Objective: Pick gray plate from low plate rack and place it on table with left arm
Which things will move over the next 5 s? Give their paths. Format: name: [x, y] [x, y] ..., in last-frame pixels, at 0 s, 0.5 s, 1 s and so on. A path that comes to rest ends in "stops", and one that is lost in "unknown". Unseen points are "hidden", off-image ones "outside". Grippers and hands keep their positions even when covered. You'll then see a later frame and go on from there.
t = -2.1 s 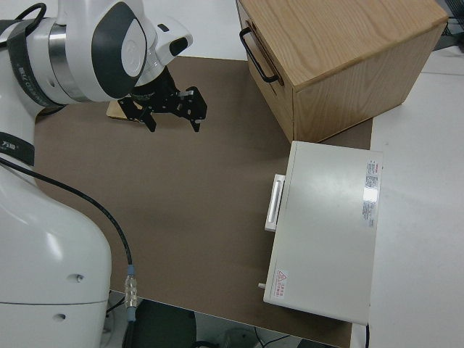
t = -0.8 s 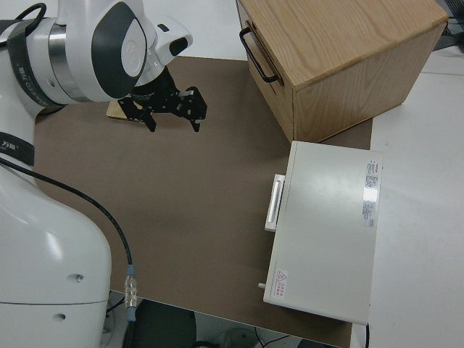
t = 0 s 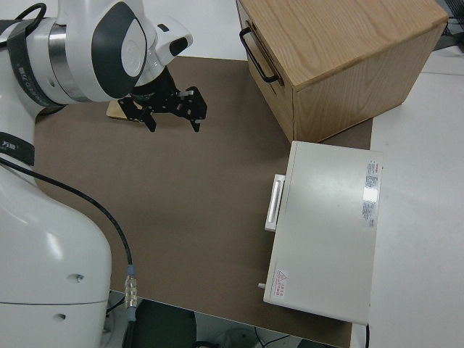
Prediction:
gray plate: hidden hidden hidden hidden hidden hidden [25, 171] [30, 176] [35, 180] stops

